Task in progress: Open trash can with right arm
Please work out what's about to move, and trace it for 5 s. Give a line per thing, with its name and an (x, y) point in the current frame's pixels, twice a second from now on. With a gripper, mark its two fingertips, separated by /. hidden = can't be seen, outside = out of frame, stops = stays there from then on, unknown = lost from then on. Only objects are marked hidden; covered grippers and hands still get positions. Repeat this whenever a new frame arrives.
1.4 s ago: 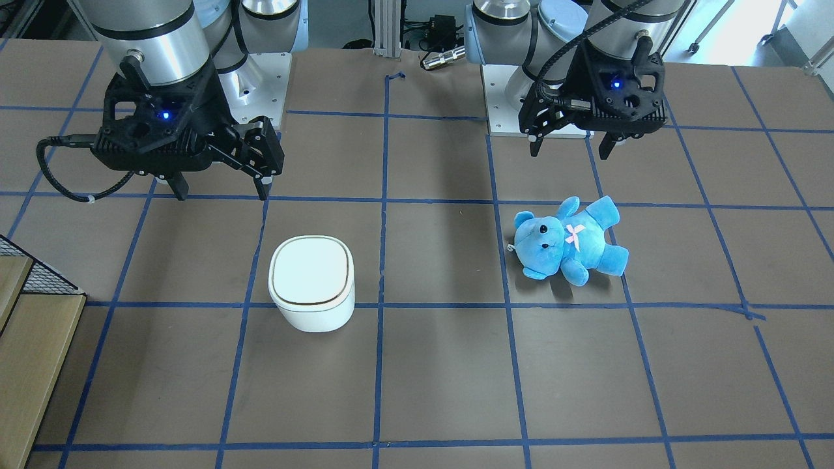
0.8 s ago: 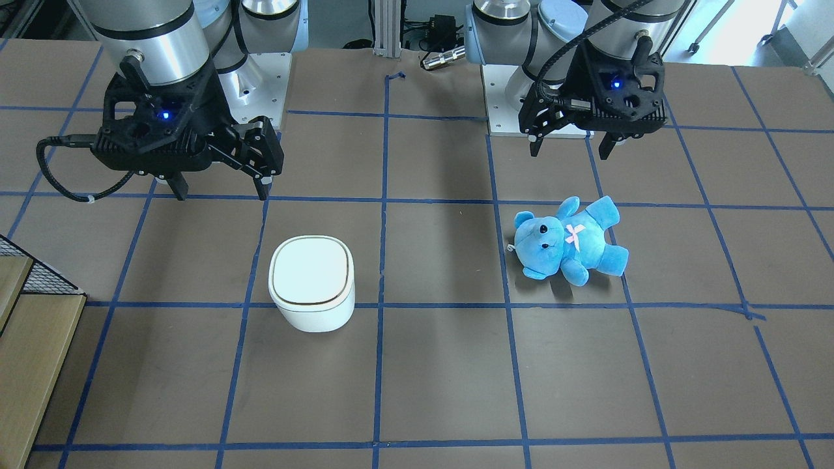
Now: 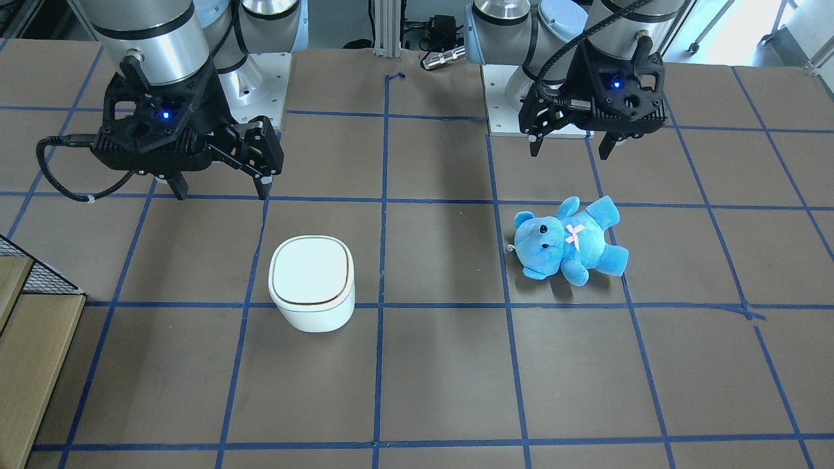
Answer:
white trash can lid: (311, 268) (311, 268) (311, 268) (311, 268) (311, 268) (311, 268) (311, 269) (310, 269) (314, 267) (319, 261) (325, 257)
robot's right gripper: (260, 195)/(186, 193) (260, 195)/(186, 193) (262, 195)/(189, 194) (268, 217)/(241, 217) (273, 250)/(272, 250) (278, 268)/(278, 268) (279, 270)/(279, 270) (280, 271)/(280, 271) (276, 263)/(263, 263) (269, 232)/(206, 231) (244, 214)/(172, 211)

